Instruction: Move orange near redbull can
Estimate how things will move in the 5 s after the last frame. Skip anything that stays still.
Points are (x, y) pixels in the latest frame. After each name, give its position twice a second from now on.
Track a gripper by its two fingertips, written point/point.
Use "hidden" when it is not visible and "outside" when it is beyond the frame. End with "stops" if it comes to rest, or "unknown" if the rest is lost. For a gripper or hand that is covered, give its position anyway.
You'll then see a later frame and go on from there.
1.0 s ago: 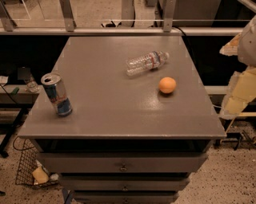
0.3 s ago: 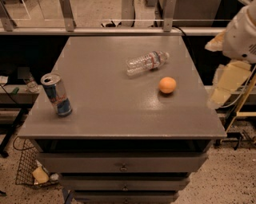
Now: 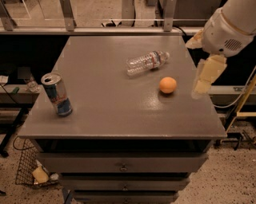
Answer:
orange: (167, 85) (167, 85) (167, 85) (167, 85) (167, 85) (167, 85) (165, 84) (158, 82) (140, 81) (129, 88) (118, 95)
robot gripper: (196, 96)/(187, 45) (183, 93)/(172, 50) (177, 93)/(166, 56) (177, 95)/(167, 61) (173, 93)/(166, 69) (168, 90)/(164, 75) (167, 90)/(162, 76) (160, 88)/(154, 72) (145, 87)/(136, 71) (134, 94)/(125, 77) (122, 101)/(114, 84)

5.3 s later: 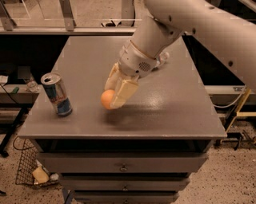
orange: (111, 100) (99, 104) (89, 107) (86, 108) (84, 107) (83, 106) (81, 107) stops
robot gripper: (114, 106)/(107, 89) (103, 110)/(95, 93) (92, 114)/(85, 97) (89, 115)/(83, 98) (87, 114)/(81, 97) (84, 113)/(80, 96) (82, 114)/(78, 97) (82, 114)/(78, 98) (81, 115)/(77, 98) (88, 118)/(79, 83) (105, 108)/(92, 67)

